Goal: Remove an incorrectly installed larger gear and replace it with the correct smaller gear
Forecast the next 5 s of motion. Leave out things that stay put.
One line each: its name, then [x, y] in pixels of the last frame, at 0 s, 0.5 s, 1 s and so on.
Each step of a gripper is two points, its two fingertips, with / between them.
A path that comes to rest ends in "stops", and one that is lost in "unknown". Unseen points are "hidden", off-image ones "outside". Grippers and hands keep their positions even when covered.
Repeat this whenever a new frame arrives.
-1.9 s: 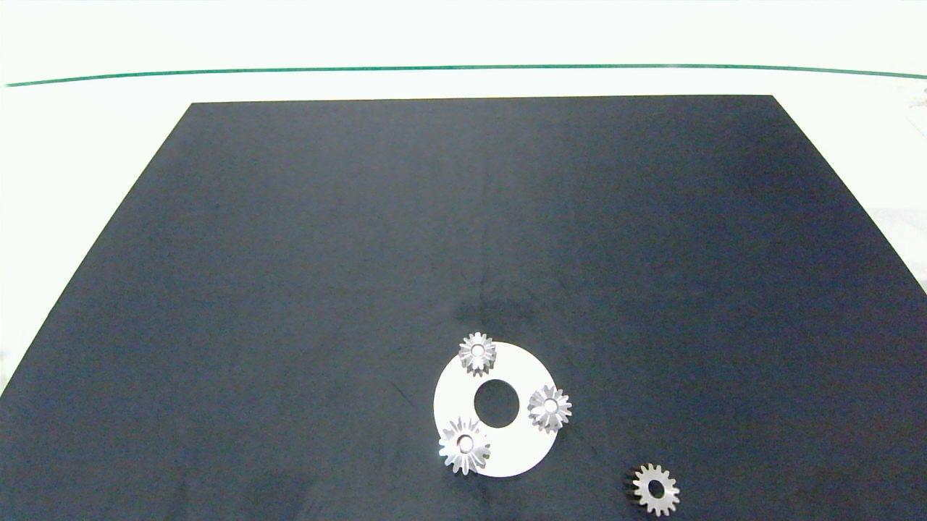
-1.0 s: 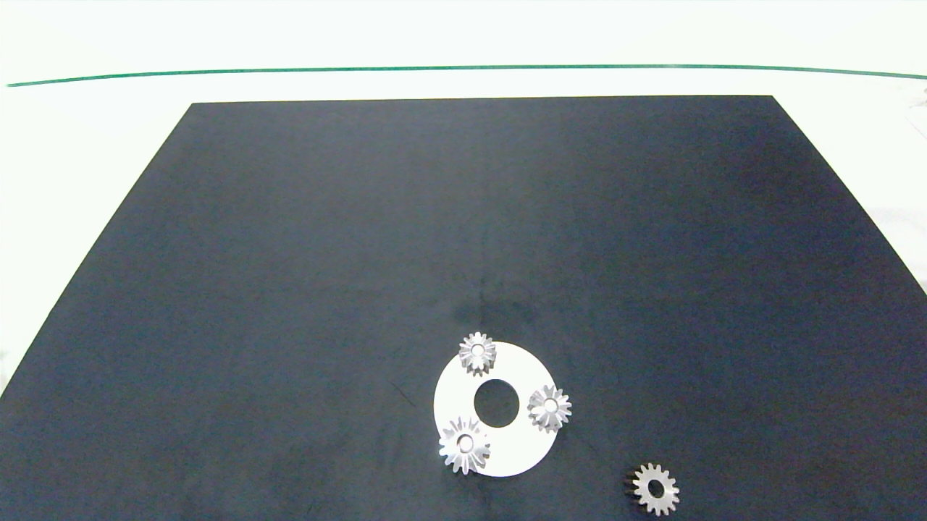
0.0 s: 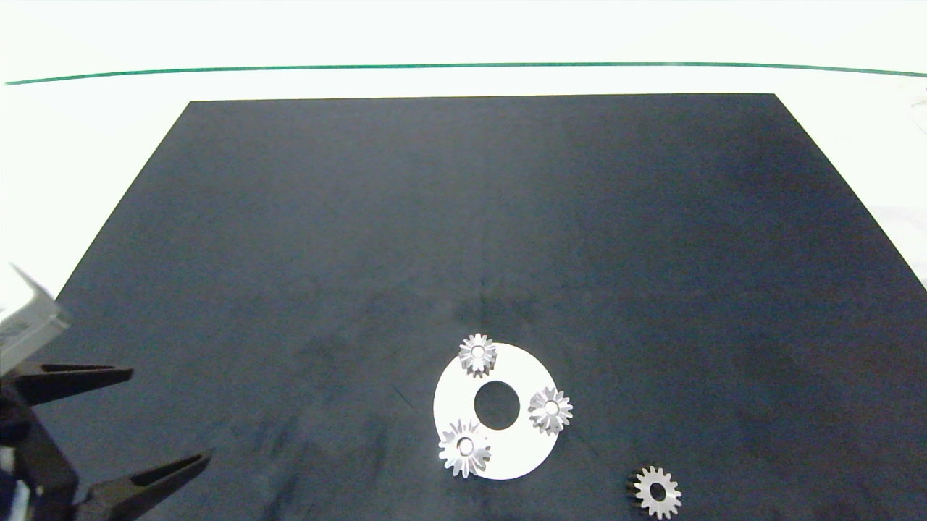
robot's left gripper: [138, 378]/[212, 459] [321, 374]/[383, 473] [400, 421]/outside [414, 410]/outside [439, 397]/[497, 498] [438, 399]/[494, 493] [438, 414]/[485, 496] [453, 416]/[494, 484] [461, 426]/[493, 479] [465, 434]/[488, 473] [468, 437]/[484, 463]

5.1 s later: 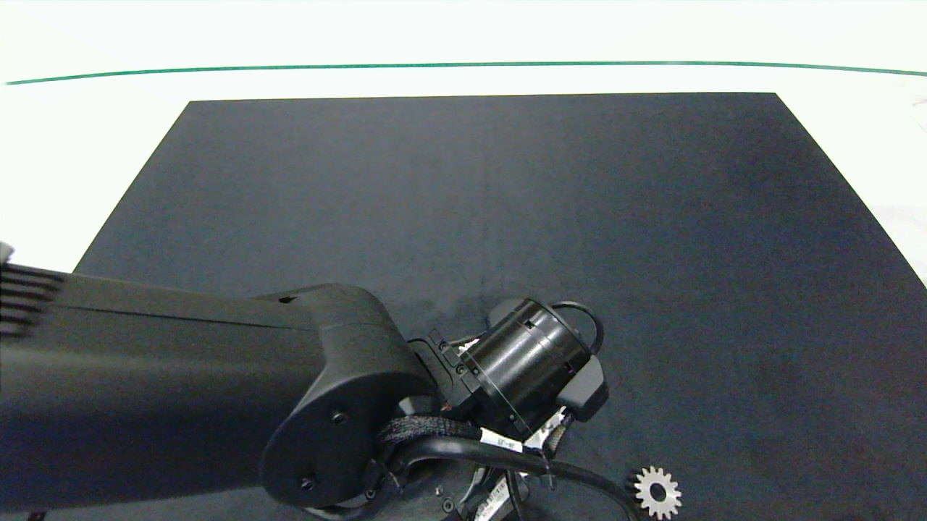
robot's left gripper: [468, 435]/[485, 462] [456, 423]/[473, 450] [394, 416]/[412, 442] [365, 410]/[383, 431] [333, 398]/[394, 468] [315, 371]/[385, 431] [55, 245]/[180, 272] outside/[23, 197] outside/[1, 194] stops
robot's right gripper: outside outside outside outside outside outside [895, 431]/outside [703, 482]/[740, 363] outside/[676, 429] outside/[657, 443] outside/[674, 439]

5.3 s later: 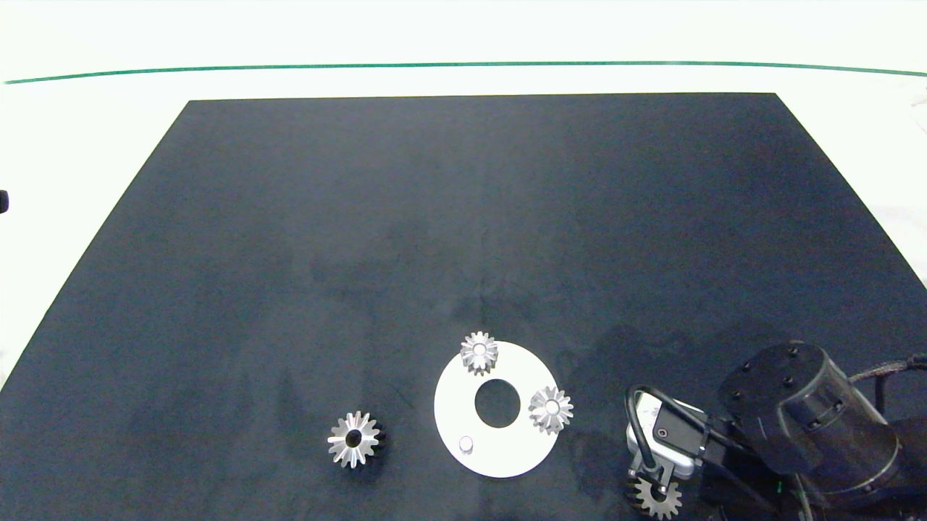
smaller silver gear: [656, 491] [656, 491] [656, 491] [656, 491] [657, 489] [659, 488] [624, 472] [579, 453] [534, 449] [493, 447] [478, 446]
robot's right gripper: outside/[674, 439] outside/[662, 443] [639, 520]/[662, 455] [643, 512]/[661, 460] [647, 506]/[659, 470] [652, 498]/[660, 476] [636, 492]/[642, 471] [578, 460]/[586, 438] [517, 450]/[525, 429] [486, 449]/[496, 428] [471, 448]/[480, 428]

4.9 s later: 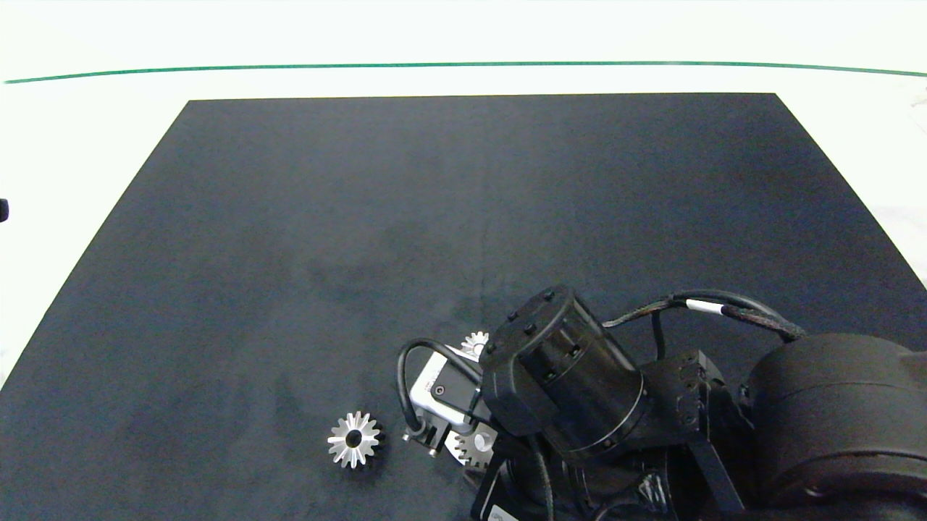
robot's right gripper: [475, 449]/[484, 429] [463, 454]/[472, 433] [462, 456]/[471, 436] [464, 454]/[473, 435] [468, 452]/[477, 433] [467, 450]/[476, 430] [462, 446]/[471, 427] [460, 451]/[469, 432] [441, 496]/[488, 396] [472, 471]/[523, 374] [676, 375]/[759, 302]

